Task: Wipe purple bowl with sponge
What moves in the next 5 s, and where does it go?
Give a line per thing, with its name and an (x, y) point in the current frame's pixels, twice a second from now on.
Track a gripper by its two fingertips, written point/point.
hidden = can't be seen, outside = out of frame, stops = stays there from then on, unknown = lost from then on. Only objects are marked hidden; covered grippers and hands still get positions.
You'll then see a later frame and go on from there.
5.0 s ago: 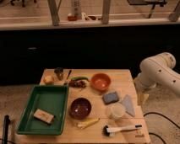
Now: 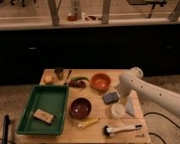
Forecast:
robot's right gripper: (122, 106)/(115, 89) (122, 106)/(116, 90) (122, 106)/(115, 90) (120, 106)/(113, 91) (118, 106)/(110, 91) (114, 103)/(110, 96) (114, 99)/(113, 98) (116, 98)/(116, 97) (116, 96)/(115, 95) (115, 95)/(114, 95) (112, 95)/(111, 94)

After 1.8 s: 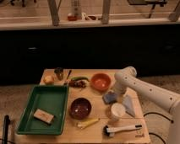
blue-grey sponge: (111, 98) (110, 98) (112, 99) (113, 99) (112, 98) (111, 97) (110, 96) (108, 96) (106, 97) (103, 97) (100, 98)
robot's right gripper: (119, 106)/(111, 91) (115, 104)/(110, 94) (113, 100)/(112, 98) (116, 99)/(116, 98) (116, 97)/(116, 96) (115, 96)/(114, 95) (114, 95)/(113, 94) (110, 95)/(109, 94) (106, 95)/(105, 94) (100, 95)/(100, 94) (95, 96)/(94, 95)

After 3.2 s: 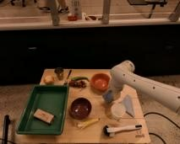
blue-grey sponge: (110, 96) (107, 96) (104, 97) (102, 97) (99, 98) (97, 98) (94, 99) (91, 100) (89, 100) (86, 101) (84, 101)
robot's right gripper: (112, 95)/(111, 94) (108, 95)/(108, 94) (103, 95)/(103, 94) (97, 96)/(96, 95) (92, 95)/(91, 95) (89, 95)/(88, 95) (88, 96)/(87, 95) (86, 96)/(85, 95) (85, 97)/(85, 96) stops

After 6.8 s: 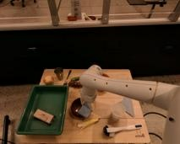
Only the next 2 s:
blue-grey sponge: (85, 111) (83, 105) (79, 104) (77, 109) (79, 114)
robot's right gripper: (86, 107)/(85, 107) (86, 100)/(85, 100) (78, 100)/(77, 99) (75, 107)/(74, 107) (81, 111)/(80, 111)

